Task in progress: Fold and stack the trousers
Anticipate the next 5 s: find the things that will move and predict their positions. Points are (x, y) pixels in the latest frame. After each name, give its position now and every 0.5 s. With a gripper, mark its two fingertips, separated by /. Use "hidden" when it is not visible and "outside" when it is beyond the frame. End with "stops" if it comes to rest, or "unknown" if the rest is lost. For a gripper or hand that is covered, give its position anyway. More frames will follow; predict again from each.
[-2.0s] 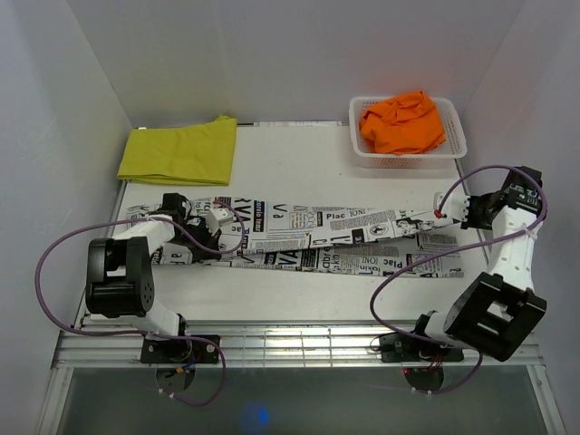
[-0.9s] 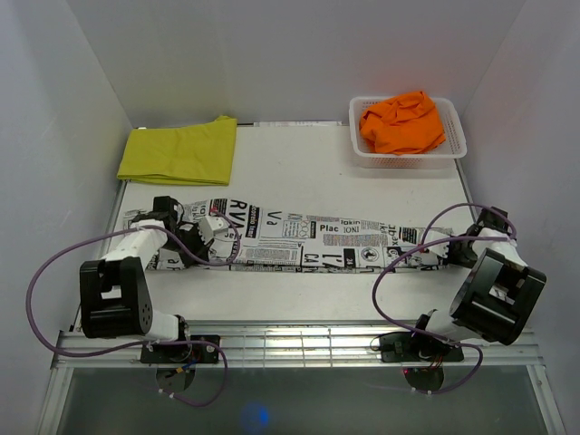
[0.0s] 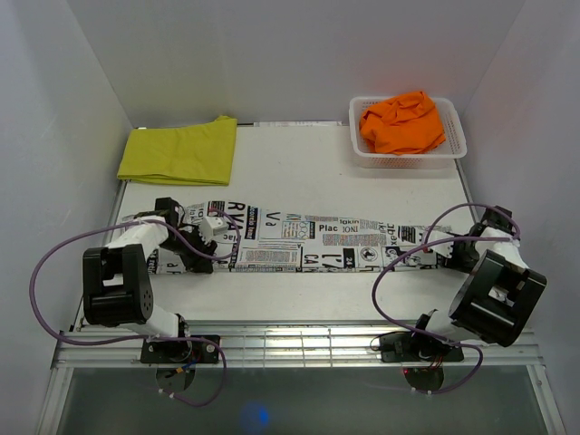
newspaper-print trousers: (288, 241) (288, 241) (288, 241) (288, 241) (288, 241) (288, 242) (296, 240) (302, 240) (304, 240) stops
robot's left gripper: (207, 262)/(212, 271) (204, 235)/(214, 250) (203, 240)/(215, 251) (205, 249)/(216, 260) (206, 251)/(216, 262) (203, 254)/(212, 263) (182, 237)/(198, 246) (135, 239)/(154, 236) (140, 267)/(156, 257) (149, 269)/(161, 258) (149, 259)/(159, 246)
robot's right gripper: (466, 269)/(468, 254) (470, 231)/(478, 218) (447, 240)/(456, 237) (448, 238)/(448, 238) (444, 248)/(466, 240) (423, 240)/(440, 227) (438, 251)/(455, 240) (424, 244)/(441, 229) (397, 257)/(410, 242) (400, 263)/(414, 247) (403, 263)/(417, 247)

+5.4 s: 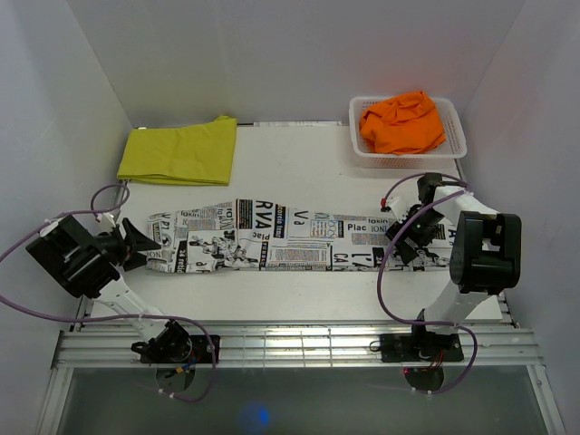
robot's left gripper: (154, 259)/(161, 245) (157, 258)/(162, 246) (159, 240)/(163, 231) (160, 226)/(160, 226) (159, 217)/(159, 217) (139, 222)/(153, 209) (190, 210)/(209, 219) (174, 229)/(198, 236) (146, 182)/(177, 188) (153, 196)/(182, 200) (157, 206)/(185, 208)
robot's right gripper: (405, 262)/(419, 247) (406, 263)/(419, 247) (408, 263)/(420, 247) (411, 264)/(421, 248) (411, 264)/(421, 249) (411, 262)/(422, 244) (395, 250)/(408, 231) (411, 253)/(432, 241) (448, 219)/(477, 213) (444, 255)/(470, 260) (449, 257)/(475, 261)

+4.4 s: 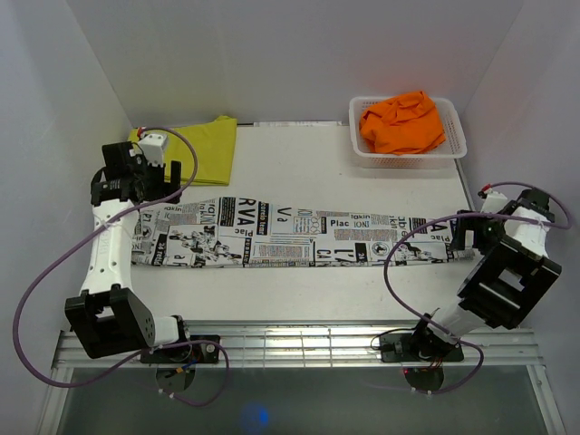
newspaper-print trousers: (299, 236) (299, 236) (299, 236) (300, 236) (301, 236) (313, 239) (292, 236) (278, 236) (273, 236) (269, 236) (266, 237)
robot's left gripper: (150, 187)/(180, 191) (154, 199)/(183, 202) (160, 210)/(188, 211) (160, 206)/(188, 207) (161, 205)/(188, 206) (166, 212)/(192, 212) (175, 229)/(199, 227) (178, 239)/(201, 237) (180, 247)/(203, 244) stops
robot's right gripper: (450, 248)/(479, 252) (446, 252)/(472, 256) (452, 254)/(477, 258) (449, 244)/(468, 247) (457, 245)/(457, 245) (487, 236)/(487, 236) (394, 212)/(395, 212) (342, 221)/(342, 221) (309, 220)/(309, 220) (291, 228)/(292, 228) (279, 238)/(287, 237)

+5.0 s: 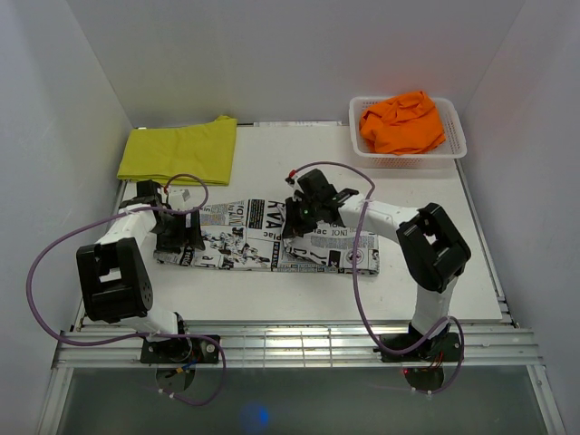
robot's left gripper: (181, 250)/(204, 247) (187, 239)/(209, 237) (217, 220)/(234, 222) (255, 233)/(269, 232) (267, 238)/(275, 238) (268, 239)/(268, 239) (266, 241)/(266, 241) stops
robot's right gripper: (283, 235)/(284, 235) (271, 233)/(288, 229) (349, 232)/(359, 230) (363, 252)/(370, 251) (366, 250)/(375, 249) (366, 247)/(374, 246) (364, 252)/(371, 254) (363, 219)/(365, 219) (361, 225)/(362, 226) (362, 259)/(363, 260) (361, 266)/(362, 266)

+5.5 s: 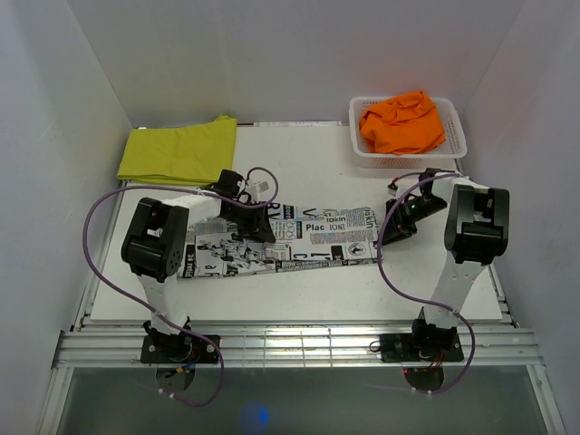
newspaper-print trousers: (265, 240) (265, 239) (266, 239) (304, 232) (319, 227) (302, 230) (293, 236) (291, 238) stops
robot's left gripper: (267, 242)/(275, 241) (235, 222)/(253, 218) (187, 222)/(205, 212) (174, 239)/(194, 230) (209, 249)/(223, 243) (231, 250)/(234, 248) (236, 249)/(236, 249) (240, 251)/(240, 251) stops
robot's right gripper: (377, 242)/(381, 243) (376, 237)/(386, 241) (367, 237)/(368, 238) (413, 212)/(413, 212) (385, 199)/(385, 199) (325, 202)/(325, 202) (279, 226)/(279, 226) (257, 237)/(257, 237) (248, 245)/(249, 244) (244, 244)/(245, 244) (242, 246)/(242, 246)

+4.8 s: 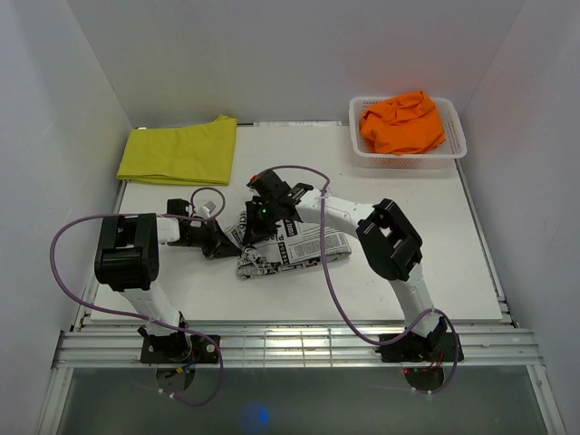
newspaper-print trousers: (289, 238) (287, 237) (284, 236) (284, 235) (284, 235) (284, 235) (284, 235) (284, 234) (279, 233) stops
robot's left gripper: (241, 252)/(241, 252) (241, 252)/(241, 252) (227, 250)/(233, 243) (207, 237)/(216, 228) (225, 239)/(234, 234) (235, 243)/(236, 242) (228, 243)/(235, 240) (234, 234)/(234, 234) (229, 247)/(229, 247) (216, 220)/(227, 216) (243, 253)/(248, 249)
robot's right gripper: (244, 244)/(244, 244) (241, 248)/(242, 248) (234, 246)/(237, 246) (234, 218)/(252, 218) (321, 208)/(337, 206) (328, 213)/(345, 210) (328, 213)/(346, 210) (329, 211)/(347, 208) (316, 218)/(328, 214) (312, 225)/(320, 221) (306, 260)/(314, 262)

